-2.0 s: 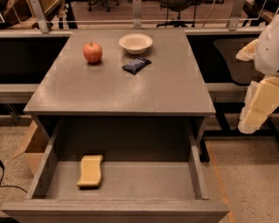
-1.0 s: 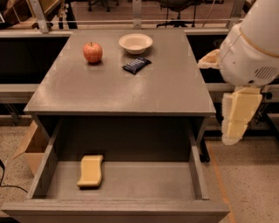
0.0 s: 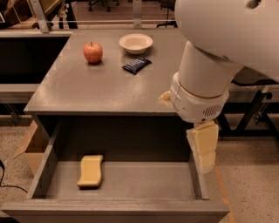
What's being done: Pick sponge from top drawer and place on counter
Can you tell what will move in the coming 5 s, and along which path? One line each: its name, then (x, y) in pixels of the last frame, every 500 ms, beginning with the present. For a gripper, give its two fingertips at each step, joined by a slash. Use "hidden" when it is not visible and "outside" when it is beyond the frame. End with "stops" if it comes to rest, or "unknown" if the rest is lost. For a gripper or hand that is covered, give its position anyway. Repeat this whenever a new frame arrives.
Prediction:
robot gripper: (159, 100)/(206, 171) (137, 99)/(187, 164) (100, 105)/(161, 155) (67, 124)/(137, 158) (50, 137)/(121, 162) (41, 148)/(109, 167) (43, 154)/(108, 168) (50, 160)/(110, 171) (59, 164)/(111, 175) (68, 168)/(113, 179) (79, 173)/(113, 180)

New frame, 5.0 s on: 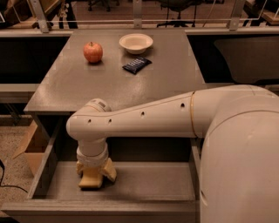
yellow sponge: (92, 172) (98, 176) (97, 174) (97, 170) (98, 165) (103, 159) (109, 149) (117, 135) (123, 120) (130, 105) (139, 92)
robot gripper: (79, 173)/(113, 180) (88, 173)/(109, 179) (87, 171)/(108, 177) (87, 168)/(109, 173) (87, 162)/(110, 167) (92, 157)/(116, 162) (99, 146)/(123, 152) (108, 132)/(131, 139) (114, 116)/(137, 123) (121, 100)/(144, 109) (130, 88)/(152, 97)

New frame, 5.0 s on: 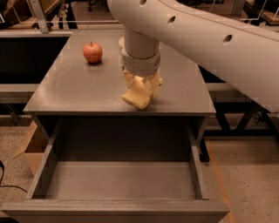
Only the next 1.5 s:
yellow sponge: (139, 92) (144, 88) (141, 87) (139, 86)
robot gripper: (130, 88)/(152, 97) (136, 84)/(157, 93) (133, 83)/(154, 93) (130, 81)/(152, 92)

